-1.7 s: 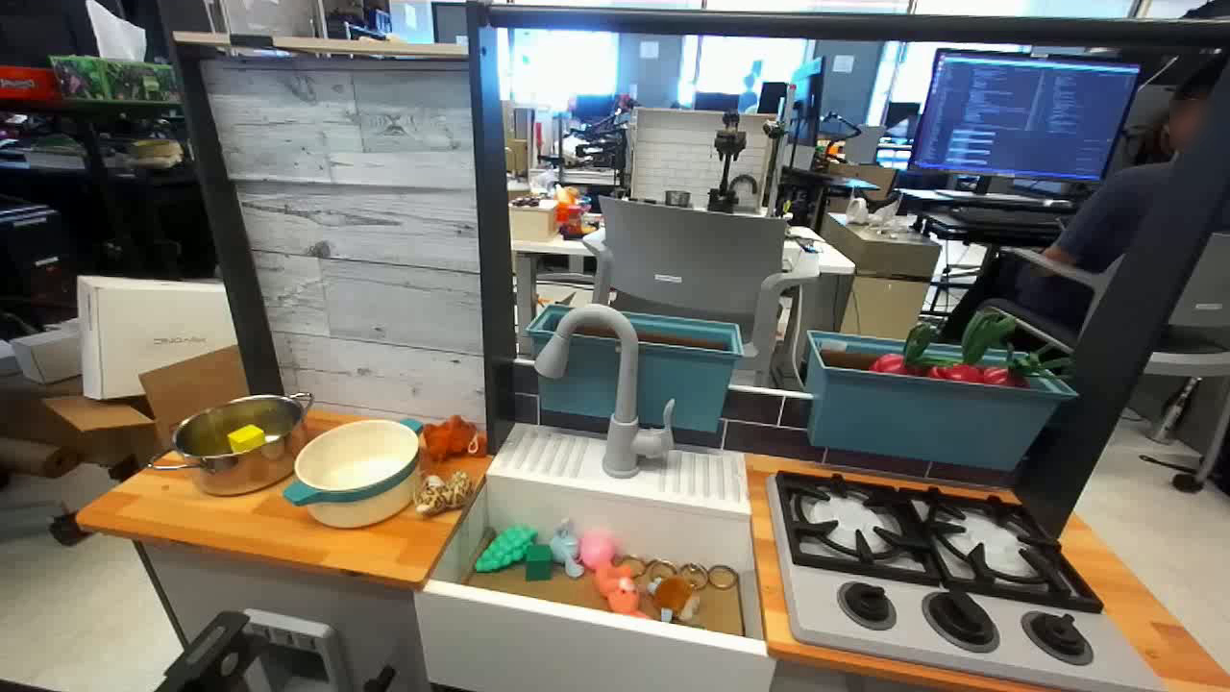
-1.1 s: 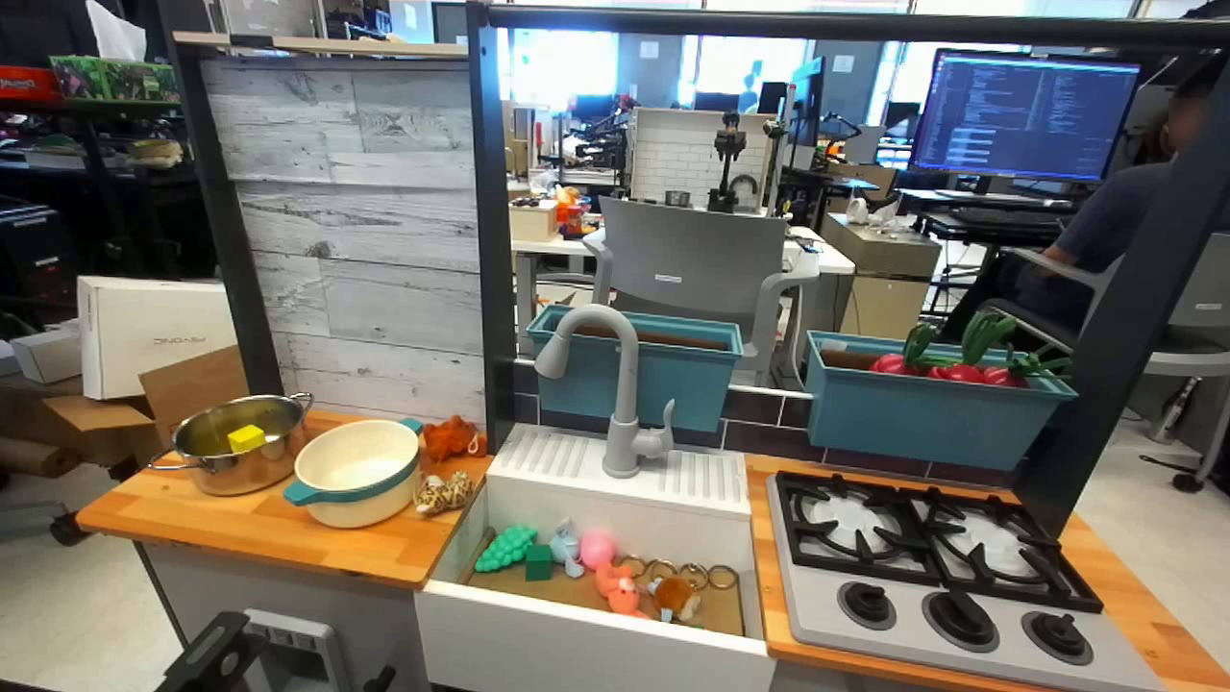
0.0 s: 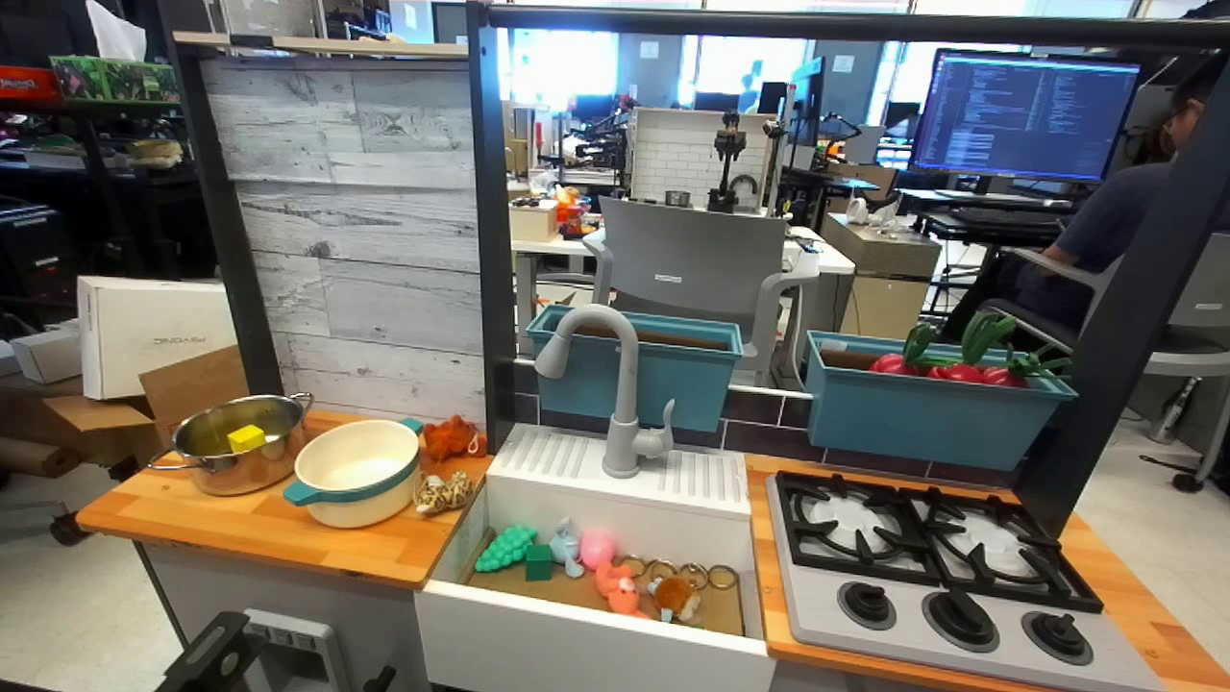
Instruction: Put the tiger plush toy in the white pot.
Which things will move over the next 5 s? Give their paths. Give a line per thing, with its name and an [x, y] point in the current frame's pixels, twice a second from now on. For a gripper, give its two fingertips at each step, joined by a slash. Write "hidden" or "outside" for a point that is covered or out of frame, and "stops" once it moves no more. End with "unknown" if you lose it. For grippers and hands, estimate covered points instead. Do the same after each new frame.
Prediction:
gripper: outside outside outside outside [108, 41]/[8, 25] [269, 51]/[186, 46] outside outside/[292, 9] [436, 17]/[374, 66] [477, 110]/[414, 127] [444, 281]/[385, 273]

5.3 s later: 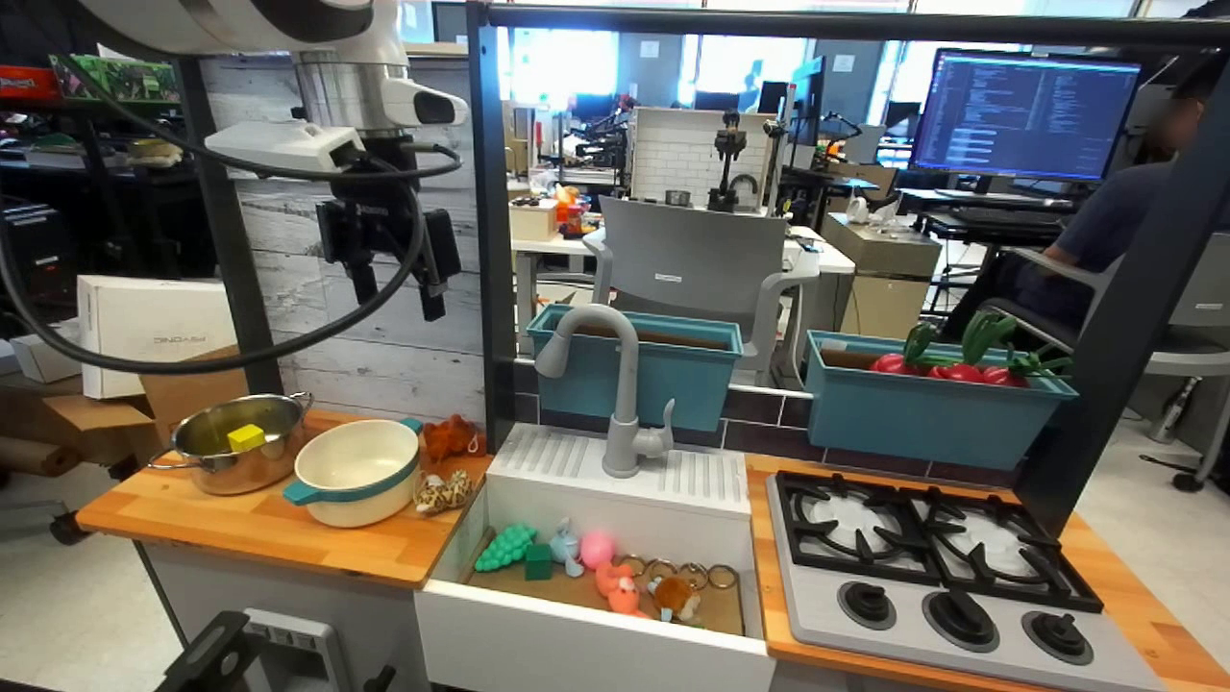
tiger plush toy: [444, 496] [444, 496] [444, 496] [444, 496] [444, 496] [444, 496] [444, 496] [441, 499] [441, 484] [442, 460] [444, 437]
gripper: [435, 318]/[374, 305] [491, 355]/[428, 341] [481, 418]/[421, 397] [493, 414]/[435, 398] [489, 429]/[435, 418] [505, 446]/[454, 435] [501, 459]/[449, 447] [485, 489]/[432, 475] [466, 519]/[430, 508] [442, 505]/[439, 504] [445, 425]/[445, 425]

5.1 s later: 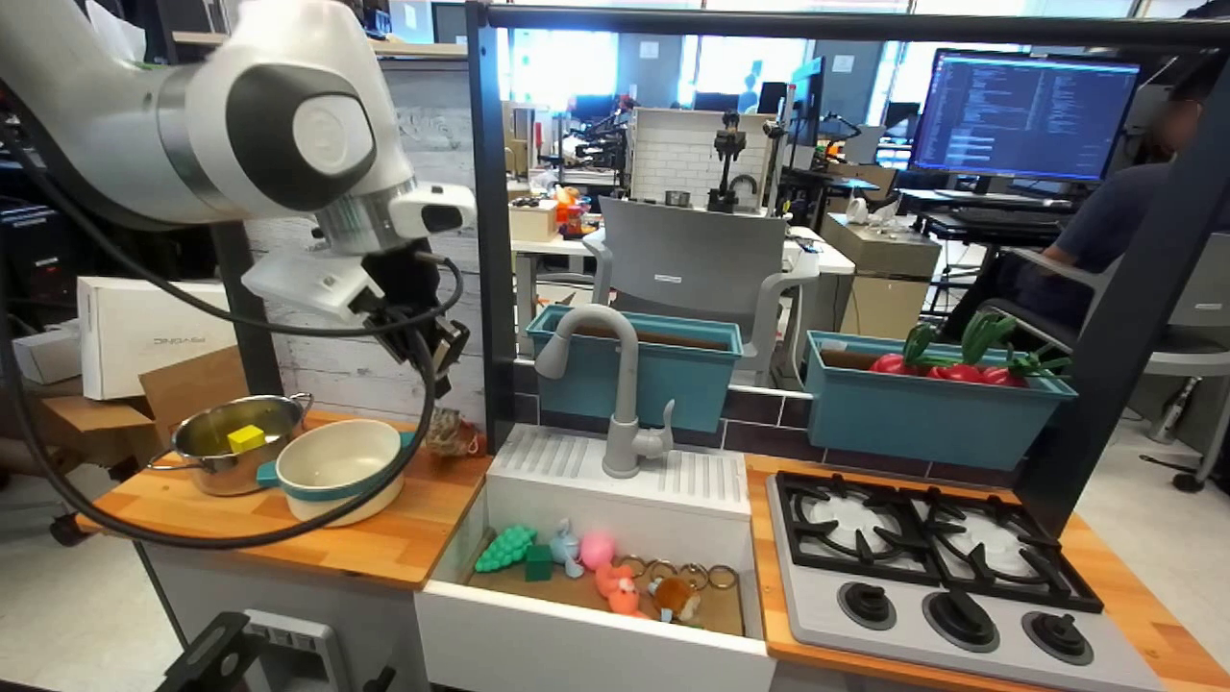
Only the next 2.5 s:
tiger plush toy: [444, 431] [403, 373] [351, 355] [328, 369] [344, 474] [338, 488]
gripper: [440, 392]/[440, 392] [382, 328]/[381, 328] [329, 311]/[328, 311] [301, 297]/[301, 297] [316, 296]/[283, 293] [327, 294]/[266, 287]

